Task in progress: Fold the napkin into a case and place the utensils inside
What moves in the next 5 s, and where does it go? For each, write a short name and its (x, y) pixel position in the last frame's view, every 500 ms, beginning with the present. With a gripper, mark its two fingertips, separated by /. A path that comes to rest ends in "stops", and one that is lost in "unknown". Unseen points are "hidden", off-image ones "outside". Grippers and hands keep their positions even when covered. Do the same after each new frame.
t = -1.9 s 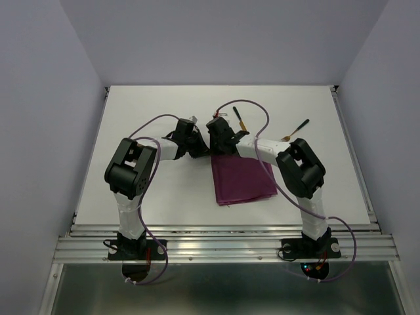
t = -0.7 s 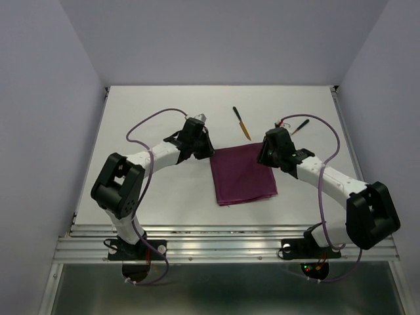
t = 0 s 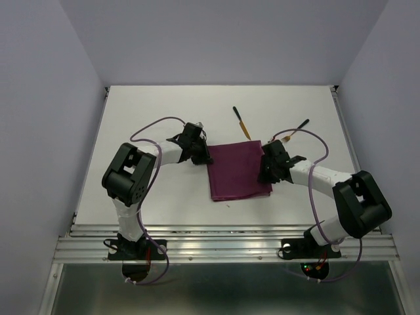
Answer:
purple cloth napkin: (238, 171) (232, 170) (233, 170) (234, 170) (235, 169) (232, 171) (224, 173) stops
robot's left gripper: (212, 161)/(212, 161) (205, 157)/(205, 157) (210, 183)/(210, 183) (209, 184)/(209, 184) (212, 196)/(212, 196) (206, 194)/(206, 194) (197, 197)/(197, 197) (204, 166)/(204, 166) (213, 152)/(213, 152) stops
robot's right gripper: (258, 179)/(261, 180) (254, 174)/(257, 175) (258, 176)/(260, 177) (258, 183)/(259, 183) (261, 179)/(262, 179) (258, 173)/(260, 173) (255, 166)/(257, 166) (255, 146)/(257, 147) (247, 143)/(248, 144) (241, 140)/(242, 140) (244, 144)/(245, 145)

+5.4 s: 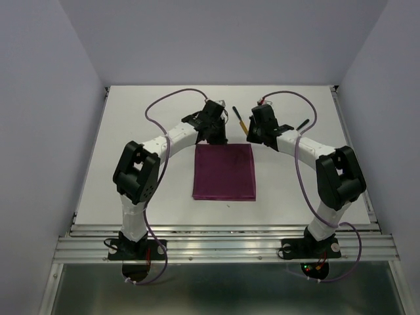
robot's left gripper: (225, 143)/(226, 143) (233, 150)/(233, 150) (233, 147)/(233, 147) (233, 148)/(233, 148) (233, 148)/(233, 148) (232, 147)/(232, 147) (222, 149)/(222, 149) (214, 150)/(214, 150) stops
robot's right gripper: (248, 136)/(250, 137) (248, 143)/(257, 146) (241, 145)/(249, 147) (243, 146)/(243, 146) (239, 143)/(239, 143) (229, 143)/(229, 143) (230, 147)/(230, 147) (230, 144)/(230, 144) (224, 144)/(224, 144) stops

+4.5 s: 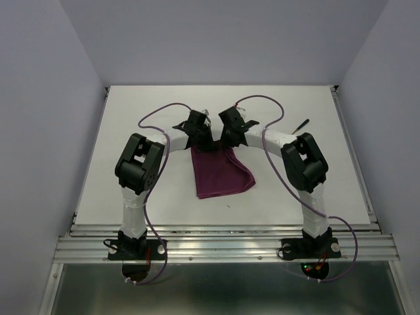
robot's left gripper: (216, 149)/(216, 149) (216, 149)/(216, 149) (216, 149)/(216, 149) (216, 149)/(216, 149) (216, 149)/(216, 149) (216, 149)/(216, 149) (210, 153)/(210, 153) (202, 154)/(202, 154) (199, 155)/(199, 155) (201, 150)/(201, 150) (206, 150)/(209, 148)
robot's right gripper: (223, 143)/(223, 143) (224, 142)/(224, 142) (225, 142)/(225, 142) (224, 140)/(224, 140) (221, 136)/(221, 136) (220, 142)/(220, 142) (220, 141)/(220, 141) (218, 139)/(218, 139) (211, 133)/(219, 136) (209, 135)/(220, 139) (204, 136)/(216, 141)

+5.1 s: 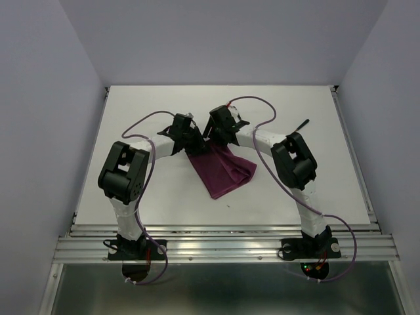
purple cloth napkin: (221, 169) (220, 170) (220, 170) (221, 170) (221, 169) (222, 169) (222, 168) (225, 167) (228, 164) stops
robot's left gripper: (206, 151)/(210, 149) (213, 150)/(215, 149) (218, 150)/(218, 150) (220, 149)/(220, 149) (219, 150)/(219, 150) (219, 152)/(219, 152) (217, 154)/(217, 154) stops
robot's right gripper: (203, 136)/(215, 141) (202, 137)/(212, 142) (203, 138)/(213, 142) (204, 137)/(214, 142) (205, 137)/(215, 141) (204, 135)/(215, 141) (208, 133)/(220, 139) (210, 129)/(224, 135) (217, 132)/(230, 137) (250, 147)/(262, 151) (256, 170)/(264, 172)

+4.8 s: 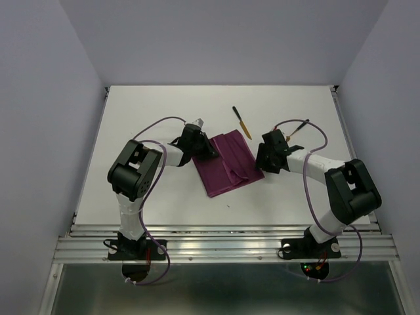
purple cloth napkin: (228, 163) (227, 163) (223, 163) (220, 163) (219, 163) (217, 164) (213, 164) (211, 163) stops
robot's left gripper: (217, 154)/(217, 154) (217, 154)/(217, 154) (216, 154)/(216, 154) (216, 154)/(216, 154) (216, 154)/(216, 154) (216, 154)/(216, 154) (210, 155)/(210, 155) (213, 153)/(213, 153) (217, 153)/(221, 151) (220, 144)/(229, 140) (220, 143)/(231, 139)
robot's right gripper: (256, 167)/(266, 169) (256, 172)/(258, 172) (252, 172)/(252, 172) (239, 171)/(239, 171) (233, 173)/(233, 173) (232, 178)/(232, 178) (228, 177)/(228, 177) stops

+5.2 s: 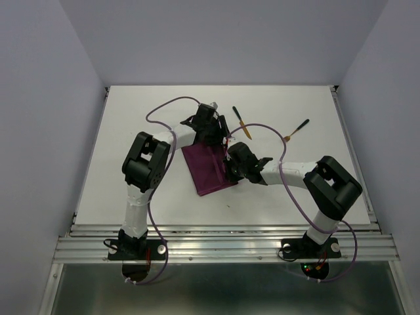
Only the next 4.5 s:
robot's left gripper: (221, 142)/(231, 139) (223, 143)/(224, 143) (222, 146)/(222, 146) (220, 149)/(220, 149) (220, 149)/(220, 149) (220, 148)/(220, 148) (209, 144)/(217, 142) (201, 144)/(212, 141) (204, 148)/(207, 147) (205, 147)/(207, 147)
robot's right gripper: (225, 177)/(225, 177) (225, 177)/(225, 177) (222, 178)/(229, 175) (225, 171)/(231, 169) (225, 165)/(227, 165) (222, 166)/(222, 166) (222, 165)/(222, 165) (222, 165)/(223, 165) (223, 164)/(224, 164) (221, 156)/(222, 155)

